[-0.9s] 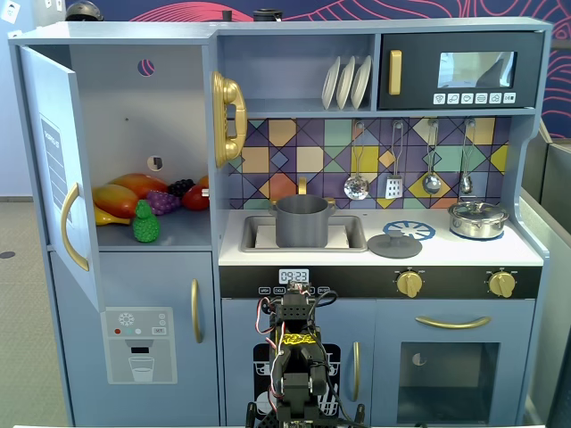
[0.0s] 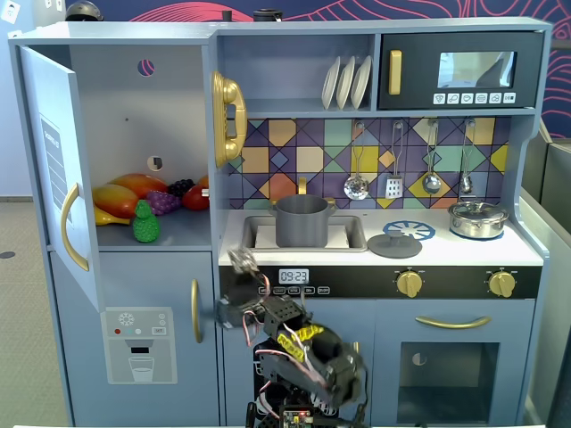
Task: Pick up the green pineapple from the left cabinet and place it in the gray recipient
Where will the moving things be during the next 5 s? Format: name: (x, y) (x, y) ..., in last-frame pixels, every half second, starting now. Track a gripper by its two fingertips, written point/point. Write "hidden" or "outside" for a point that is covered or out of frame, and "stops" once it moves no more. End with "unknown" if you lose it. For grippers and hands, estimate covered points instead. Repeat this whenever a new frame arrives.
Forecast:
green toy pineapple: (145, 223) (145, 223) (145, 223) (145, 223) (142, 223) hidden hidden hidden hidden hidden (293, 219)
black robot gripper: (216, 308)/(225, 302) (146, 245)/(183, 230) (131, 235)/(167, 221) (125, 232)/(159, 222) (124, 229)/(153, 223) (164, 217)/(189, 213) (228, 199)/(252, 197) (277, 184)/(302, 183) (272, 186)/(305, 185) (276, 228)/(299, 229) (294, 297)/(301, 297)

